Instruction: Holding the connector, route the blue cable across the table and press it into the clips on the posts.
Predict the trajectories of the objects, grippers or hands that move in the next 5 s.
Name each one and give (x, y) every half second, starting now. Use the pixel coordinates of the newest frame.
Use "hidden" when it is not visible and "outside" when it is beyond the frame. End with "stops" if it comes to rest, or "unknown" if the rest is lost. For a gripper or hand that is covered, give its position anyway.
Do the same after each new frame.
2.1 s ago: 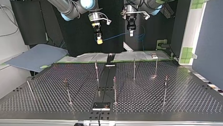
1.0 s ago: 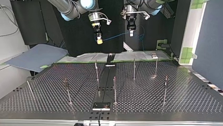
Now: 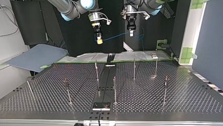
blue cable with connector: (134, 36) (134, 36) (134, 36) (134, 36) (134, 36) (134, 36) (134, 37) (135, 37) (136, 39) (137, 41) (140, 45)
robot's left gripper: (132, 36) (132, 36) (132, 36) (132, 36) (131, 36) (131, 36) (132, 37) (132, 37) (130, 37) (138, 41) (148, 47)
robot's right gripper: (100, 42) (100, 42) (100, 42) (100, 42) (100, 42) (100, 41) (100, 42) (100, 41) (102, 42) (106, 50) (111, 56)

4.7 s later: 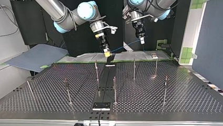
blue cable with connector: (138, 42) (141, 47) (146, 50) (150, 54) (153, 59) (155, 61) (157, 64) (158, 66) (158, 68) (158, 70) (157, 71)
robot's left gripper: (142, 43) (151, 50) (163, 56) (166, 64) (168, 70) (177, 76) (176, 81) (181, 84) (180, 89) (180, 89) (181, 87)
robot's right gripper: (108, 53) (114, 57) (118, 63) (124, 65) (128, 71) (130, 76) (131, 77) (131, 78) (131, 82) (126, 87) (128, 85)

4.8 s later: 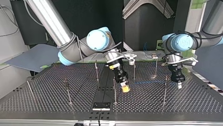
blue cable with connector: (158, 71) (156, 71) (154, 70) (153, 70) (153, 70) (153, 71) (153, 72) stops
robot's left gripper: (181, 88) (183, 85) (175, 77) (172, 69) (166, 65) (157, 73) (147, 77) (155, 81) (154, 86) (154, 88) (154, 88)
robot's right gripper: (127, 87) (129, 81) (126, 78) (120, 78) (118, 79) (116, 80) (115, 80) stops

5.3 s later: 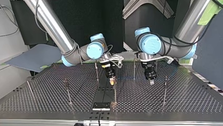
blue cable with connector: (153, 72) (153, 70) (151, 65) (149, 62) (147, 60) (146, 62) (146, 63) (146, 65) (146, 66) (145, 65) (145, 63)
robot's left gripper: (152, 84) (151, 77) (147, 67) (144, 60) (142, 55) (142, 61) (143, 66) (147, 70) (147, 73) (147, 68) (145, 62)
robot's right gripper: (114, 80) (114, 71) (115, 67) (115, 65) (114, 65) (113, 66) (111, 68) (108, 70) (106, 71) stops

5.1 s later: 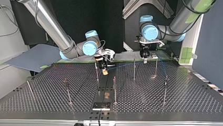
blue cable with connector: (145, 62) (144, 61) (144, 61) (144, 61) (144, 61) (144, 61) (144, 61) (144, 61) (143, 62) (142, 63) (140, 64)
robot's left gripper: (145, 61) (138, 57) (127, 58) (121, 62) (123, 67) (124, 68) (123, 67) (124, 68) (125, 69) (125, 72) (126, 74)
robot's right gripper: (106, 71) (104, 71) (103, 72) (103, 72) (103, 72) (103, 72) (103, 72) (103, 73) (101, 75) (96, 77) (91, 81)

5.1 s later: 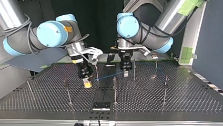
robot's left gripper: (126, 76) (126, 80) (125, 84) (128, 88) (131, 90) (129, 87) (126, 77) (120, 71) (108, 70) (103, 70) (102, 76)
robot's right gripper: (90, 82) (91, 81) (93, 82) (91, 84) (86, 86) (85, 86) (86, 86) (85, 86) (83, 83) (81, 81) (78, 81)

